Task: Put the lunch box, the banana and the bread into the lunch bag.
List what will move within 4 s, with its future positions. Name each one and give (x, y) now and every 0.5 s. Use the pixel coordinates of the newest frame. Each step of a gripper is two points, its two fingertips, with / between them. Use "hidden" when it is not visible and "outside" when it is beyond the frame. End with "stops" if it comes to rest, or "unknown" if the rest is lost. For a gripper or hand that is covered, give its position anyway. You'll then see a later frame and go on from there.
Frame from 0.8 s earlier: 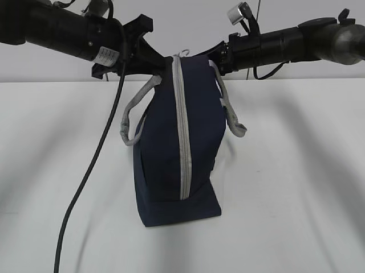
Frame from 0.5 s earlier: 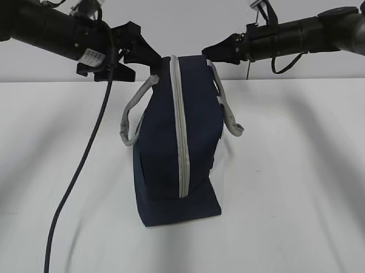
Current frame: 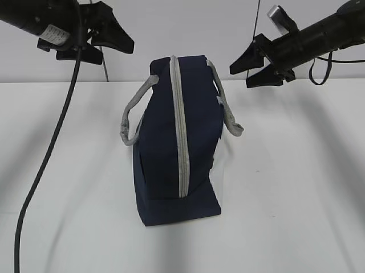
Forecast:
robot's left gripper: (107, 61)/(130, 52) (62, 100)/(91, 95) (19, 70)/(47, 66) outside outside outside outside outside outside
robot's right gripper: (234, 72)/(248, 84) (265, 68)/(286, 78) (330, 47)/(360, 53) outside outside outside outside outside outside

